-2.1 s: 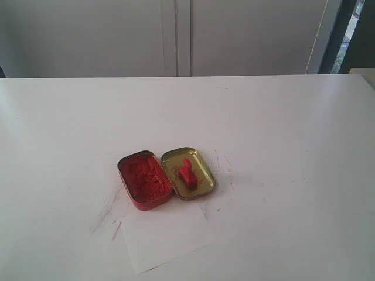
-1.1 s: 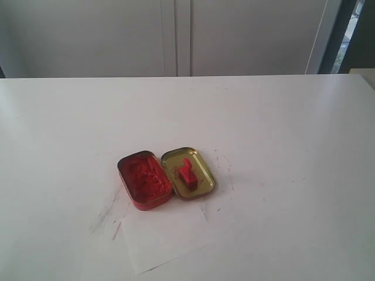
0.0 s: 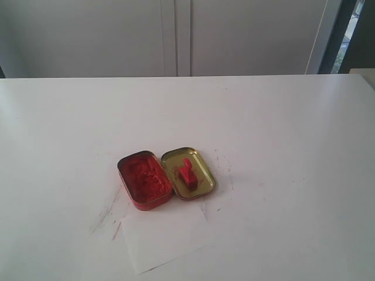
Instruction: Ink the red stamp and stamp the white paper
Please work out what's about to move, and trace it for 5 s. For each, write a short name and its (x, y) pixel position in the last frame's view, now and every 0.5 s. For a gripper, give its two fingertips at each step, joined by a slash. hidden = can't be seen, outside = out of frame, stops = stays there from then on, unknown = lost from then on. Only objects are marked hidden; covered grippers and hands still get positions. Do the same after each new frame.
robot's right gripper: outside outside outside outside outside outside outside (373, 119)/(373, 119) (317, 118)/(317, 118) (266, 119)/(266, 119) (228, 129)/(229, 129)

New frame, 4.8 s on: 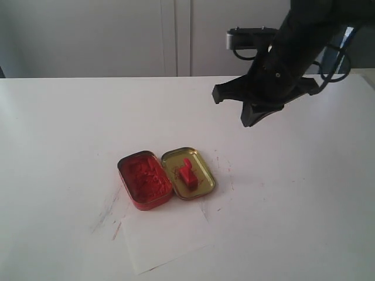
red stamp: (187, 174) (187, 174) (187, 174) (187, 174) (187, 174) (187, 174) (187, 174) (187, 174) (188, 174) (189, 173) (189, 163)
robot's right gripper: (243, 125)/(243, 125) (213, 133)/(213, 133) (204, 137)/(204, 137) (185, 157)/(196, 153) (179, 169)/(194, 163) (180, 172)/(195, 166) (183, 174)/(198, 169) (182, 178)/(197, 172) (184, 178)/(195, 174) (185, 177)/(194, 174) (186, 163)/(195, 160)

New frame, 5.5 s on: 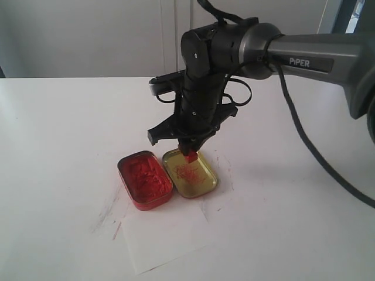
red stamp: (188, 150) (183, 148) (155, 167) (147, 167) (149, 176) (150, 181) stops
robot's right gripper: (185, 153)/(195, 149) (177, 153)/(187, 149) (154, 169)/(164, 164) (143, 169)/(153, 165) (145, 183)/(154, 179) (145, 184)/(154, 180) (145, 184)/(154, 180) (147, 190)/(157, 185) (148, 192)/(157, 187) stops

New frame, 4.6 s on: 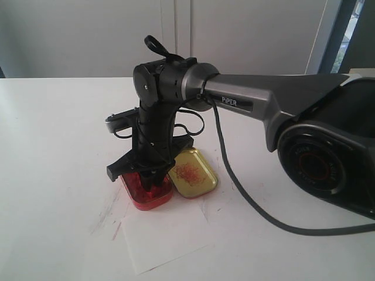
red stamp: (151, 184) (151, 184) (152, 183) (150, 174) (150, 173) (151, 174) (153, 174) (141, 180) (147, 198) (162, 216) (165, 223)
red ink tin: (145, 180) (145, 180) (147, 180) (145, 170) (145, 170) (146, 173) (147, 176) stops
robot's right gripper: (149, 196)/(158, 191) (148, 192)/(157, 187) (149, 187)/(158, 183) (147, 176)/(156, 171) (147, 176)/(156, 171) (147, 175)/(156, 171) (150, 178)/(159, 173) (137, 178)/(147, 172) (142, 201)/(152, 194) (160, 218)/(170, 211) (162, 226)/(172, 219)

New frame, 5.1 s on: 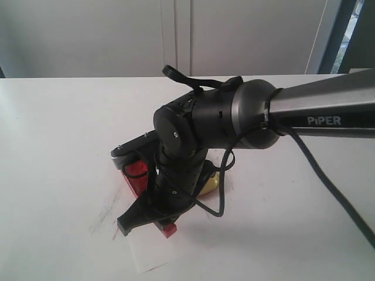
robot's right gripper: (160, 225)/(171, 218) (159, 228)/(169, 221) (159, 230)/(169, 224) (163, 236)/(173, 229) (163, 236)/(173, 229) (163, 237)/(173, 230) (162, 239)/(172, 232) (161, 238)/(171, 232) (159, 231)/(169, 225) (161, 231)/(171, 225) (160, 225)/(170, 219)

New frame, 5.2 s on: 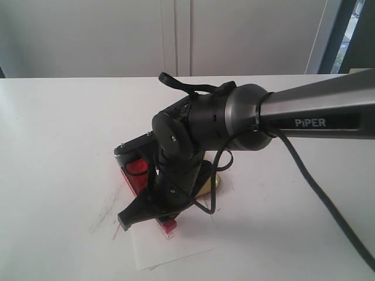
red stamp: (165, 220) (165, 215) (161, 205) (165, 188) (189, 176) (214, 163) (229, 154) (228, 163) (229, 166) (231, 168) (233, 169)
robot's right gripper: (161, 221)/(171, 215) (162, 218)/(171, 212) (157, 206)/(168, 200) (161, 187)/(172, 185) (183, 168)/(191, 171) (209, 160)/(215, 164) (224, 151)/(230, 156) (221, 159)/(227, 165) (223, 160)/(229, 166) (226, 163)/(236, 172) (240, 162)/(251, 172)

